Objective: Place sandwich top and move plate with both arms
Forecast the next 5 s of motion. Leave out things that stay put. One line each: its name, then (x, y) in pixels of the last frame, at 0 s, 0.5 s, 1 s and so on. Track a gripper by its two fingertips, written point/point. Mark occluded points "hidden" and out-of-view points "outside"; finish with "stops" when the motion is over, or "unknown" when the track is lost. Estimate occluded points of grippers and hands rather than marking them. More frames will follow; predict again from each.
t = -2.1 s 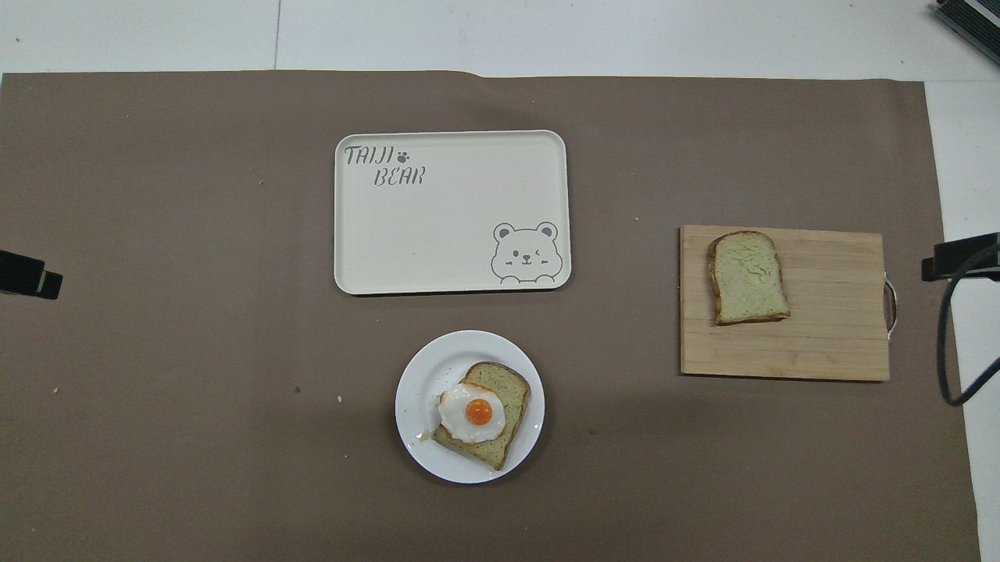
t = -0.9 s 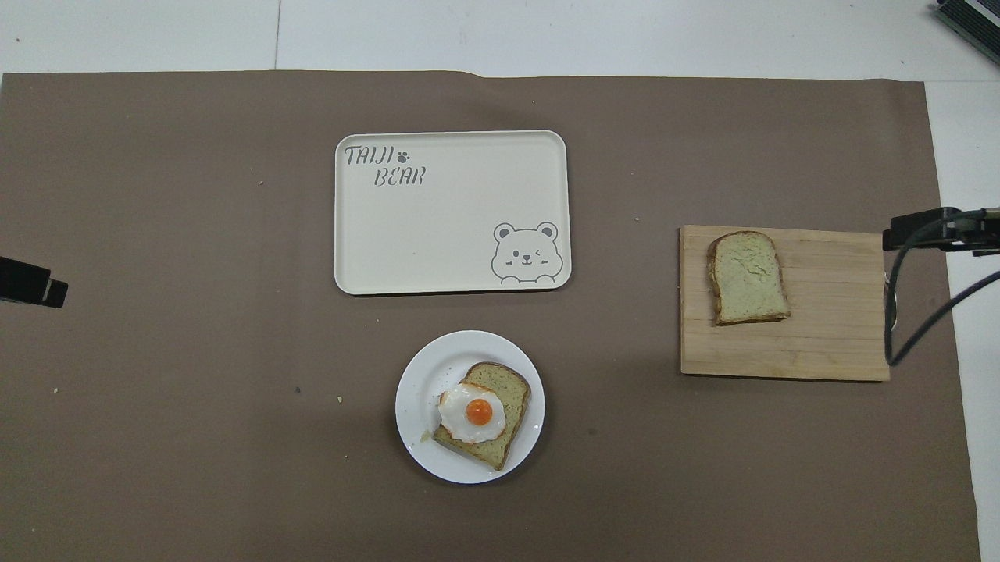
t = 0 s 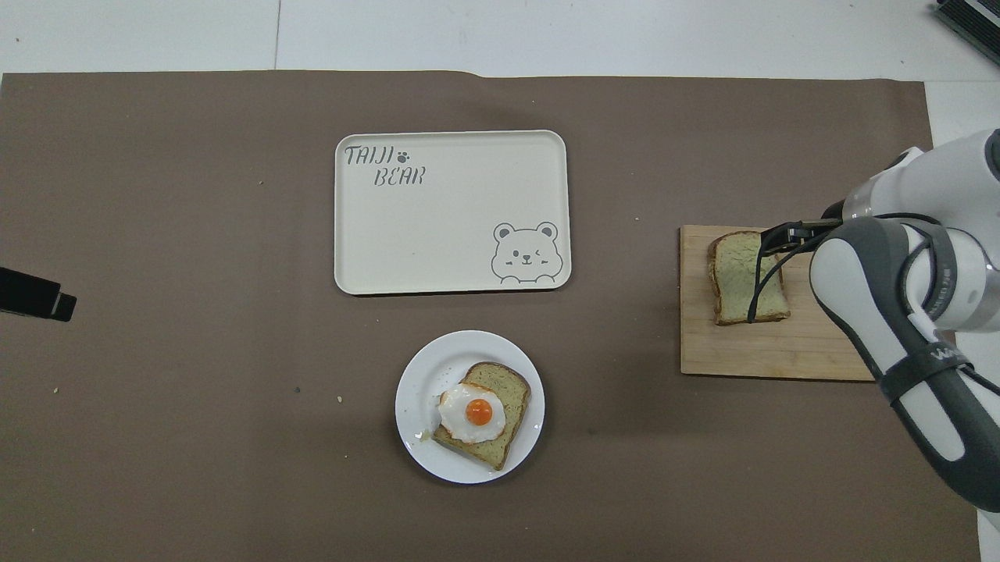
plain bread slice: (748, 278) (748, 278) (748, 278) (748, 279) (745, 277) (737, 272) (737, 271) (707, 271) (505, 312) (459, 380) (460, 385)
robot's right gripper: (826, 249)/(766, 248) (809, 273)/(755, 273) (792, 285)/(750, 286) (775, 285)/(757, 285) (770, 280)/(768, 280) (769, 272)/(767, 272) (778, 267)/(776, 267) (662, 274)/(659, 274) (501, 332)/(499, 332) (484, 385)/(481, 384) (492, 393)/(486, 392)

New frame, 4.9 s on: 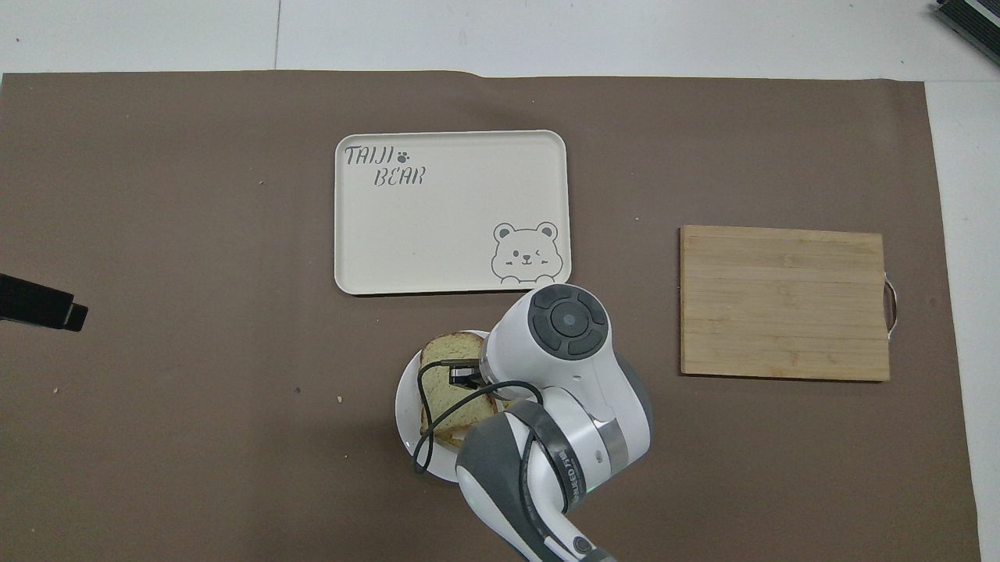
robot's left gripper: (60, 318)/outside (60, 318)/outside (76, 322)/outside (80, 326)/outside (153, 326)/(81, 315) (271, 347)/(222, 347) (339, 374)/(301, 374) (379, 399)/(356, 396) (390, 404)/(372, 402) (402, 408)/(388, 405) (409, 413)/(398, 410)
robot's right gripper: (489, 393)/(486, 393) (542, 346)/(499, 341) (697, 308)/(630, 298) (837, 287)/(762, 274) (951, 277)/(859, 268) (952, 283)/(859, 275) (975, 295)/(881, 293) stops

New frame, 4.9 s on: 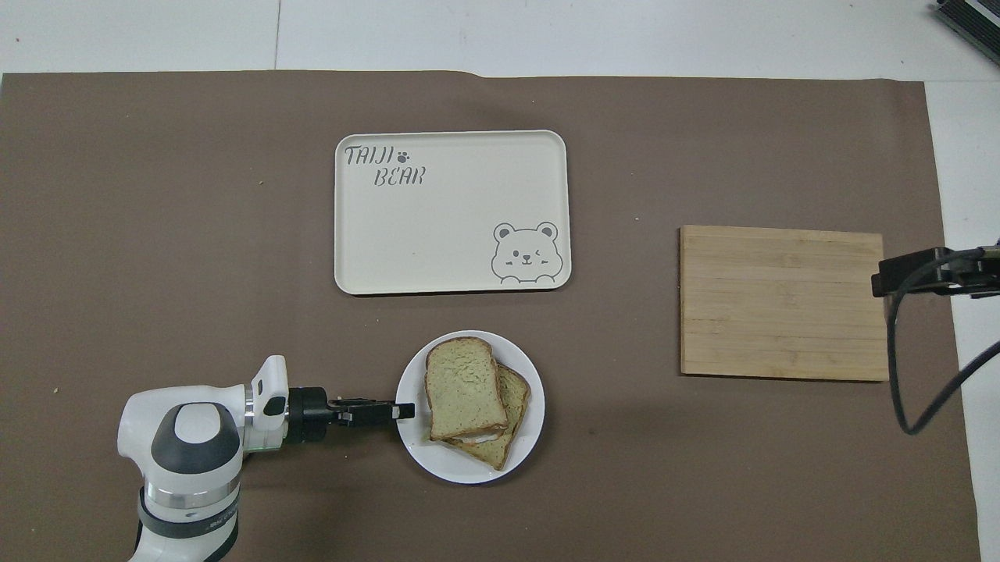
plain bread slice: (464, 389) (464, 389) (467, 391) (458, 405) (445, 383) (424, 339) (374, 230) (380, 206) (430, 201) (435, 200) (443, 201)
round white plate: (470, 406) (470, 406) (472, 407) (473, 403) (460, 381) (442, 337) (391, 232) (398, 208) (442, 203) (447, 203) (454, 204)
bread slice with fried egg: (481, 415) (481, 415) (485, 416) (488, 417) (478, 394) (459, 349) (409, 244) (417, 221) (459, 212) (464, 212) (470, 212)
robot's left gripper: (408, 412)/(397, 409) (412, 415)/(403, 414) (422, 422)/(415, 421) (417, 419)/(416, 419) (397, 384)/(397, 384) (368, 333)/(367, 333) (330, 254)/(330, 255) (364, 221)/(363, 221) (389, 224)/(388, 225) (396, 220)/(395, 221) (409, 219)/(399, 229)

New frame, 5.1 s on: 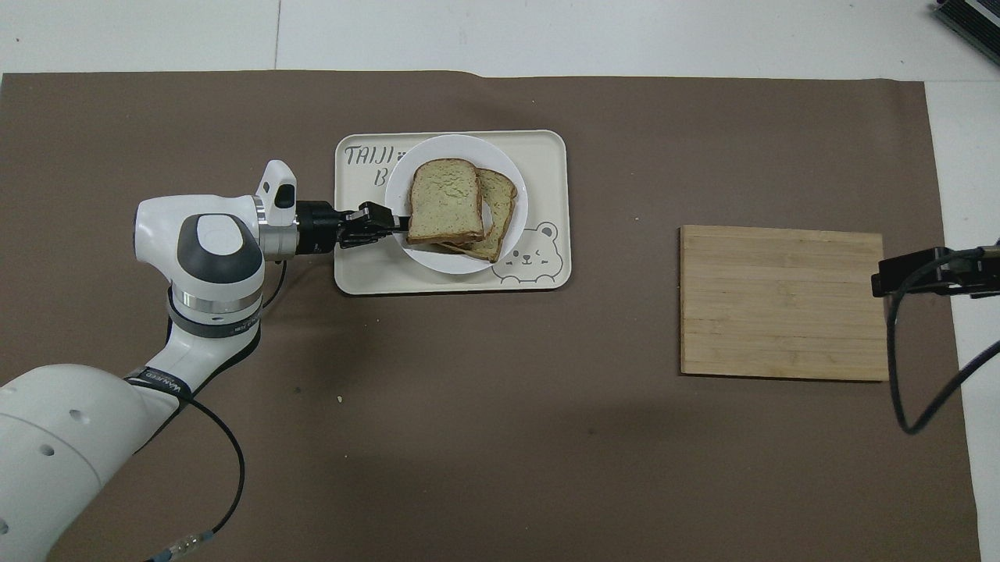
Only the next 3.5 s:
robot's left gripper: (408, 218)/(397, 228) (395, 216)/(380, 223) (372, 197)/(345, 200) (285, 172)/(224, 160) (165, 143)/(83, 125) (51, 208)/outside (41, 270)/outside (18, 295)/outside

